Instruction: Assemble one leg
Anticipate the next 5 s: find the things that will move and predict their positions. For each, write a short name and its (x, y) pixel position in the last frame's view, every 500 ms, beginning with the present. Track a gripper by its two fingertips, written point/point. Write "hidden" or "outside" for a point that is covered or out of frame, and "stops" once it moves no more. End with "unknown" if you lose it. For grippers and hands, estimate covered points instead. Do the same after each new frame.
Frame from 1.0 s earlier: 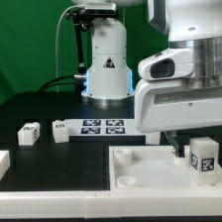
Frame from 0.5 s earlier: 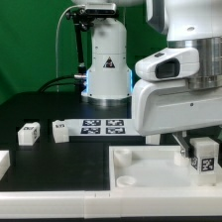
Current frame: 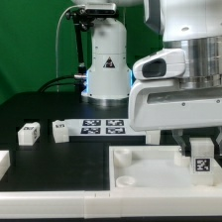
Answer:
white table leg with tags: (202, 162) (201, 162) (204, 162) (203, 162) (203, 162) (203, 162) (204, 162) (203, 162) (191, 161) (176, 160) (171, 160)
white square tabletop: (164, 172) (164, 172) (164, 172) (164, 172) (164, 172) (164, 172) (164, 172) (164, 172) (155, 169) (143, 166) (140, 167)
gripper: (192, 155)/(212, 154) (193, 153)/(212, 156) (199, 151)/(211, 157) (199, 149)/(215, 160) (190, 150)/outside (187, 154)/outside (186, 156)/outside (194, 155)/(214, 154) (184, 154)/(204, 156) (166, 149)/(183, 156) (157, 147)/(185, 160)

